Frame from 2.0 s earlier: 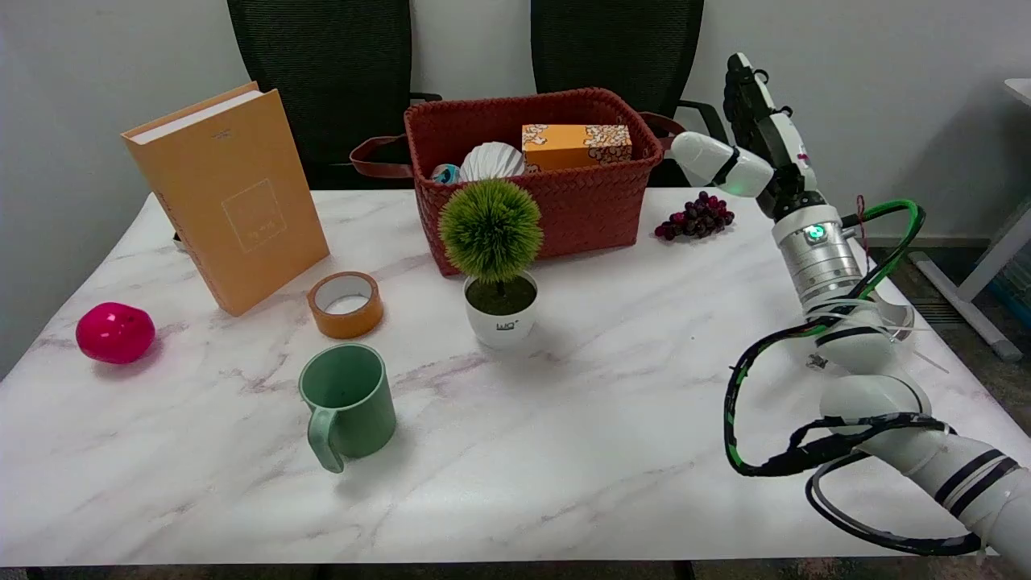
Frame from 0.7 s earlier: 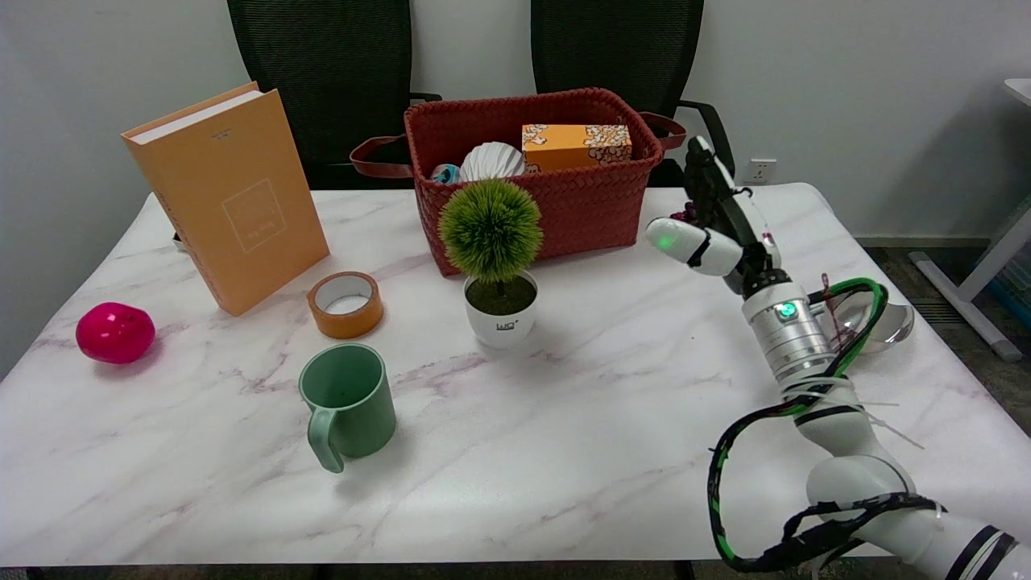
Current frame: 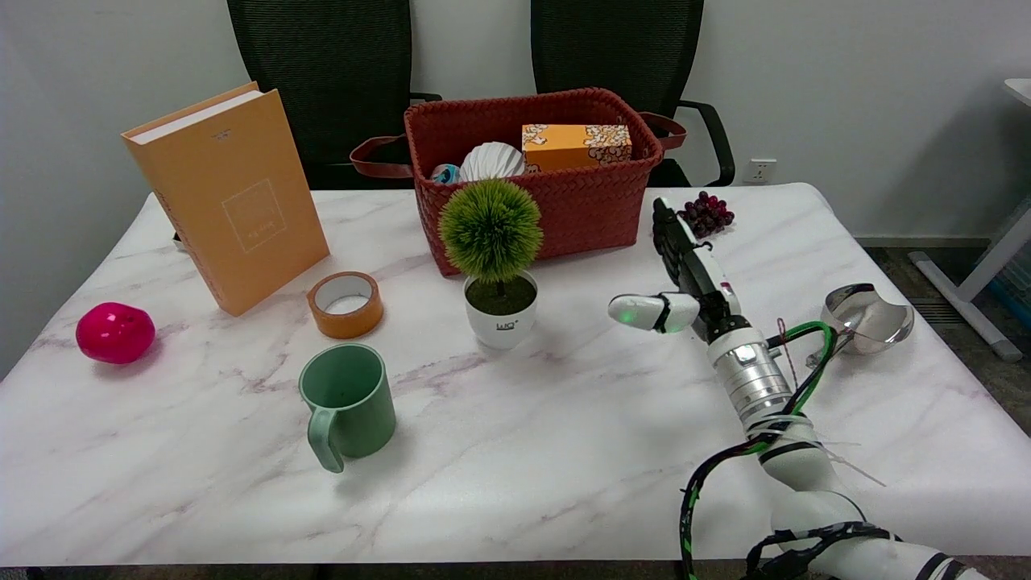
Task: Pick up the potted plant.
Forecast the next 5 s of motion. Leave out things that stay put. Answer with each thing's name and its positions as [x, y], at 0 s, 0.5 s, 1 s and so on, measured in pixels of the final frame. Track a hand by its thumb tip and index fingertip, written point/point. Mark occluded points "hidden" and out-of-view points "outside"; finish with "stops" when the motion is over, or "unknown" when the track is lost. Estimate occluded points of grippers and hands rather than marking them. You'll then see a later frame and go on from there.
robot hand: [611, 308]/[659, 200] [586, 325]/[636, 213] [557, 326]/[610, 220] [528, 327]/[583, 227] [515, 330]/[571, 233] [502, 333]/[560, 239] [494, 335]/[550, 241] [487, 338]/[542, 242] [480, 340]/[533, 243] [475, 340]/[530, 243] [469, 340]/[527, 243]

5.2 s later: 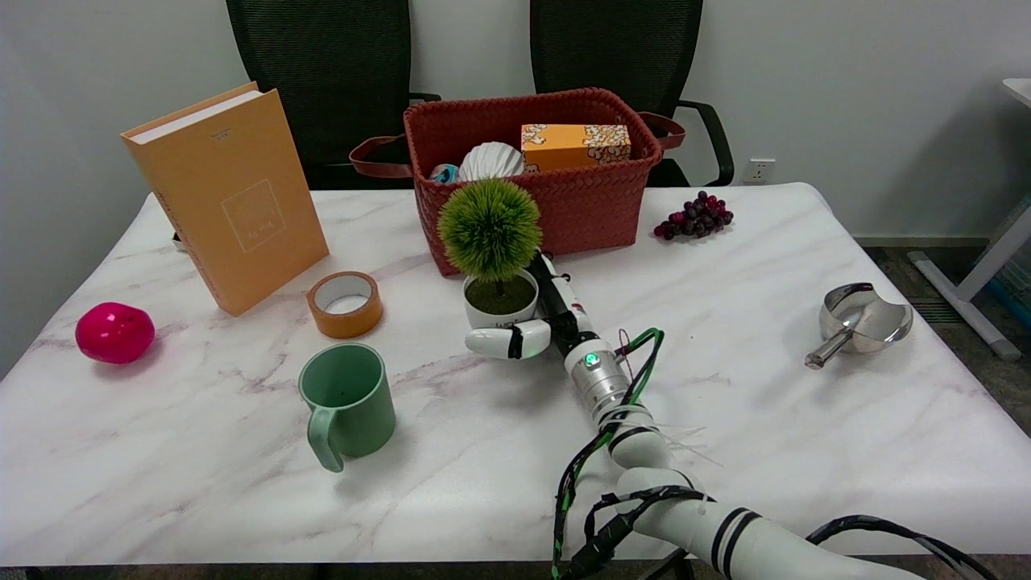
robot hand: [467, 340]/[525, 243] [471, 338]/[529, 239] [474, 336]/[532, 234] [477, 335]/[535, 230] [475, 335]/[533, 231] [472, 336]/[529, 233] [470, 338]/[525, 237] [470, 338]/[519, 243] [468, 336]/[513, 252] [468, 329]/[509, 260] [470, 319]/[505, 265]

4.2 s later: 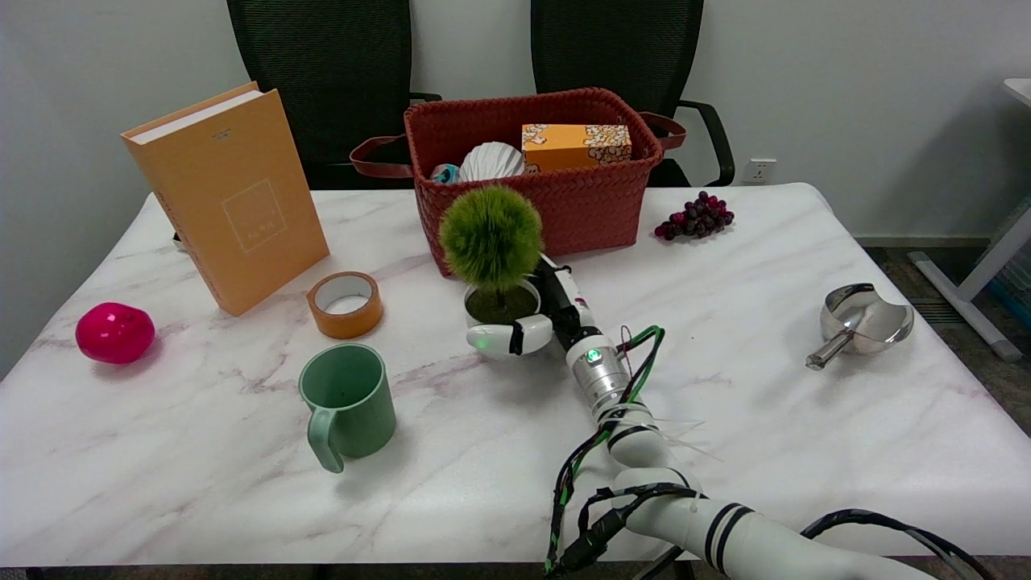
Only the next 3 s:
green plant in white pot: [495, 269] [494, 269] [493, 269] [495, 267] [505, 254] [519, 230] [535, 198]
robot hand: [467, 335]/[511, 256] [469, 325]/[507, 262] [471, 316]/[504, 268] [474, 306]/[503, 270] [486, 298]/[515, 257] [500, 281]/[530, 233] [514, 258]/[548, 198]

